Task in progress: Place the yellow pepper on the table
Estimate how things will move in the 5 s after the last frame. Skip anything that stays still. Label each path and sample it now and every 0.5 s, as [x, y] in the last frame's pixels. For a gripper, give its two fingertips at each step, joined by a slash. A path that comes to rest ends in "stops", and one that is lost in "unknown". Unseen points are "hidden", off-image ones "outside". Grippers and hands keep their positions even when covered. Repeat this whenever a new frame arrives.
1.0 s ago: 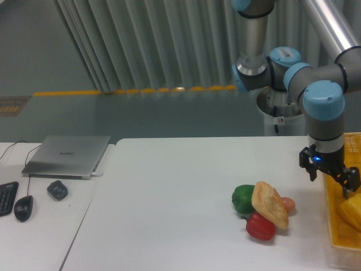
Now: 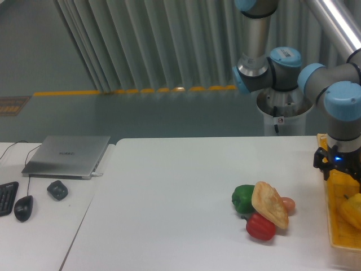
yellow bell pepper: [354, 212] [354, 212] [354, 212] [354, 212] [354, 212] [357, 213] [357, 205] [356, 196] [348, 185] [310, 171] [286, 167]
gripper: outside/[329, 177] outside/[342, 180] outside/[352, 190] outside/[356, 205] outside/[354, 211] outside/[352, 211] outside/[353, 214] outside/[357, 205] [360, 177]/[339, 179] [318, 169]/[299, 166] [290, 167]/[273, 161]

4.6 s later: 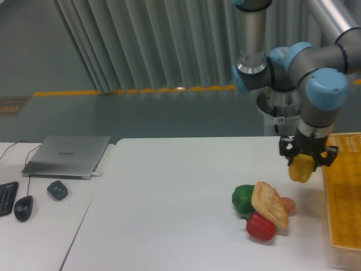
yellow bell pepper: [302, 168] [281, 167] [265, 167] [262, 171] [263, 174] [265, 178] [269, 178] [277, 172] stops
triangular bread: [270, 205] [270, 205] [270, 205] [270, 205] [271, 208] [272, 210] stops
gripper: [311, 168]/[292, 164] [286, 166]/[270, 160] [273, 169]/[258, 162] [270, 173]/[255, 167] [273, 173]/[258, 167] [272, 178]/[257, 174] [275, 179]/[254, 172] [277, 178]/[253, 172] [280, 178]/[255, 172] [305, 177]/[277, 167] [346, 168]/[316, 155]

